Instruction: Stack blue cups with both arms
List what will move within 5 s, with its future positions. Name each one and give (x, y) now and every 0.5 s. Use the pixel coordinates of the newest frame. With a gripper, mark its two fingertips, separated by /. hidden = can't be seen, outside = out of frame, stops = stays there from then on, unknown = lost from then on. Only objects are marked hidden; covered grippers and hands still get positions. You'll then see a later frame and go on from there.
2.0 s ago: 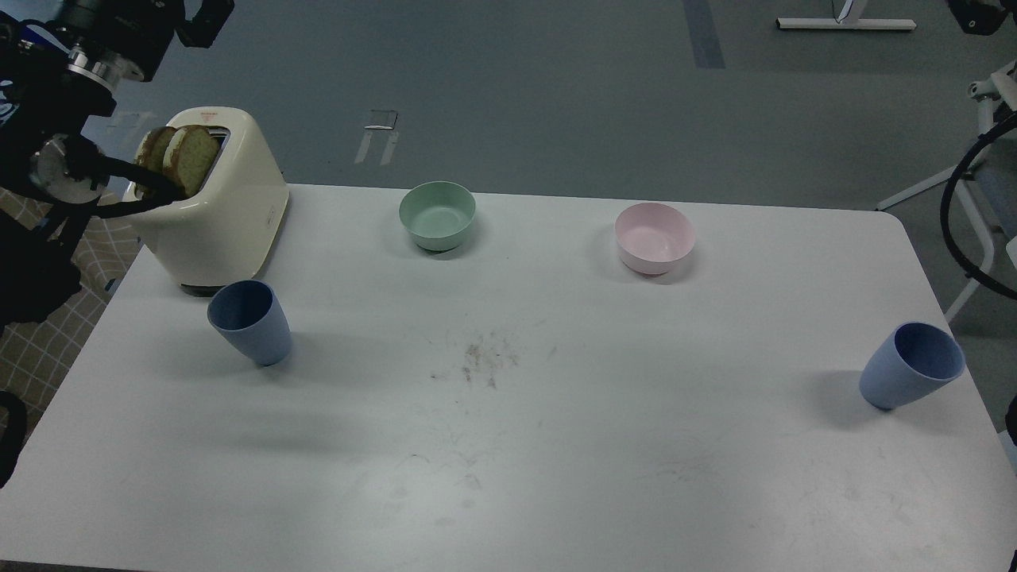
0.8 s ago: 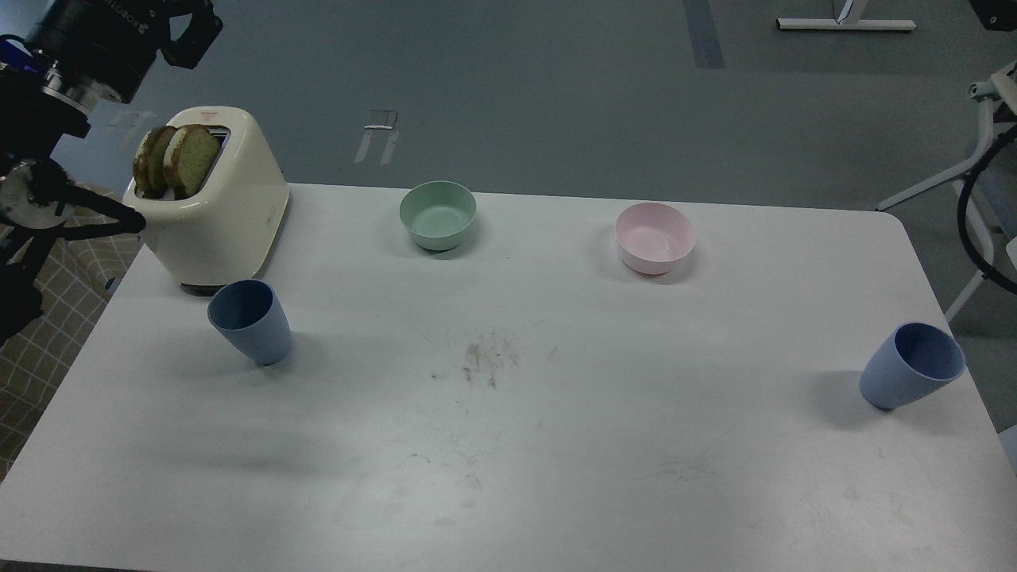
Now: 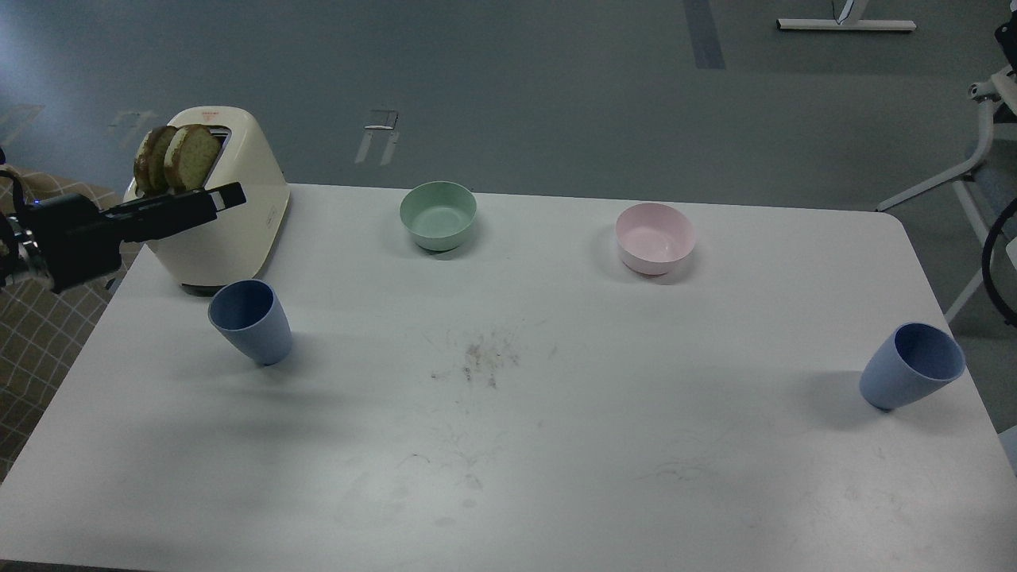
blue plastic cup: (251, 323) (251, 323) (251, 323) (253, 322) (341, 290) (444, 257) (507, 309) stops
left gripper: (213, 195)/(243, 194) (188, 257)/(226, 276) (211, 295)/(230, 292) (219, 295)/(232, 290) (307, 259)/(321, 254) (416, 221)/(432, 214) (487, 274)/(503, 269) (488, 272)/(502, 272) (493, 255)/(507, 264) (478, 119)/(515, 125) outside

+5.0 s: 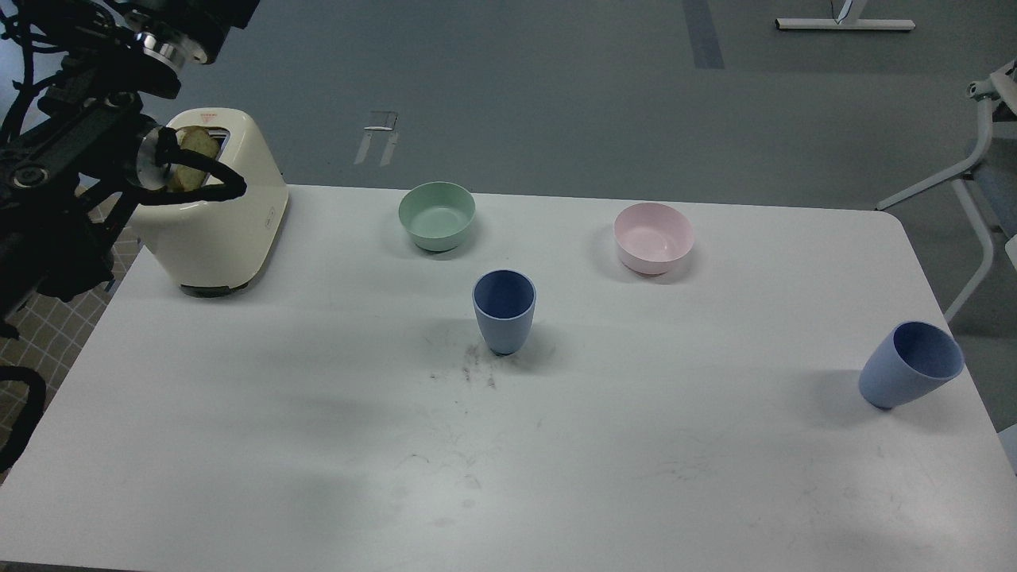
blue plastic cup: (911, 365) (911, 365) (911, 365) (911, 365) (909, 365) (908, 364) (906, 350) (882, 219) (634, 150) (522, 204) (508, 234)
right gripper: outside (987, 237)/(1006, 254) (962, 301)/(974, 320) (942, 333)/(950, 355) (936, 350)/(943, 369) (940, 353)/(947, 374) (943, 341)/(950, 360) (926, 208)/(938, 228) (682, 127)/(690, 146) (550, 175)/(560, 188) (533, 203)/(543, 216)

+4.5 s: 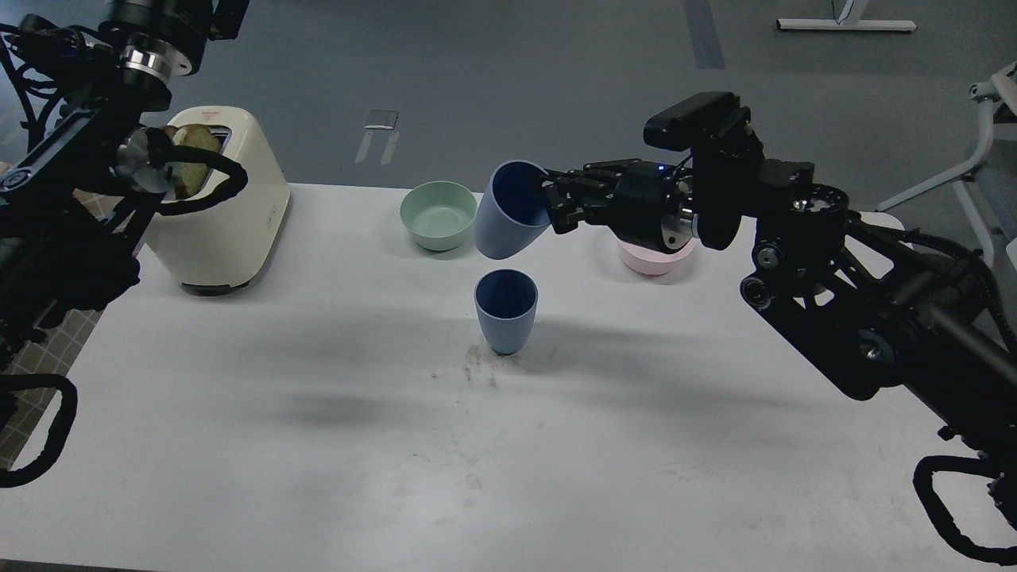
blue plastic cup: (513, 210) (508, 236) (502, 263) (501, 282) (506, 290) (508, 292) (510, 288) stops
right gripper: (540, 180)/(550, 192) (532, 205)/(542, 218) (524, 231)/(535, 244) (519, 250)/(530, 263) (522, 258)/(532, 271) (526, 260)/(535, 273) (527, 256)/(536, 268) (526, 253)/(536, 264) (520, 256)/(537, 247) (520, 250)/(540, 238) (523, 234)/(545, 222)

